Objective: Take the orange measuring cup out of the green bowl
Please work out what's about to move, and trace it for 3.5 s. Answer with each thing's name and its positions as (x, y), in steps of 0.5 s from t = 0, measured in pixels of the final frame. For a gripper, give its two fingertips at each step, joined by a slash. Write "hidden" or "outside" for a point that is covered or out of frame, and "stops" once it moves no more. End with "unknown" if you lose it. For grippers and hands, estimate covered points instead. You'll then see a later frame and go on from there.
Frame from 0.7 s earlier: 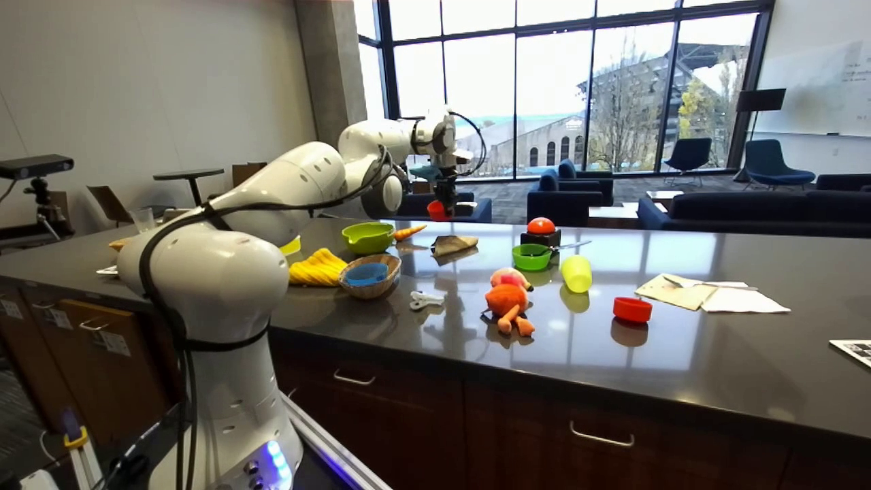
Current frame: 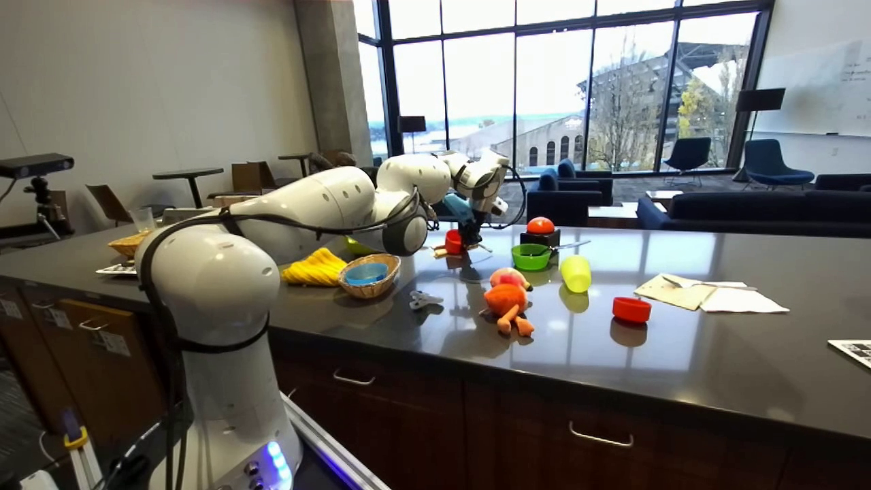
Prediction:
gripper: (462, 249)/(461, 249) (469, 240)/(464, 236) (448, 231)/(433, 229) (441, 220)/(423, 226) (434, 219)/(417, 225) (413, 205)/(400, 211) (402, 206)/(396, 208) (400, 221)/(398, 222)

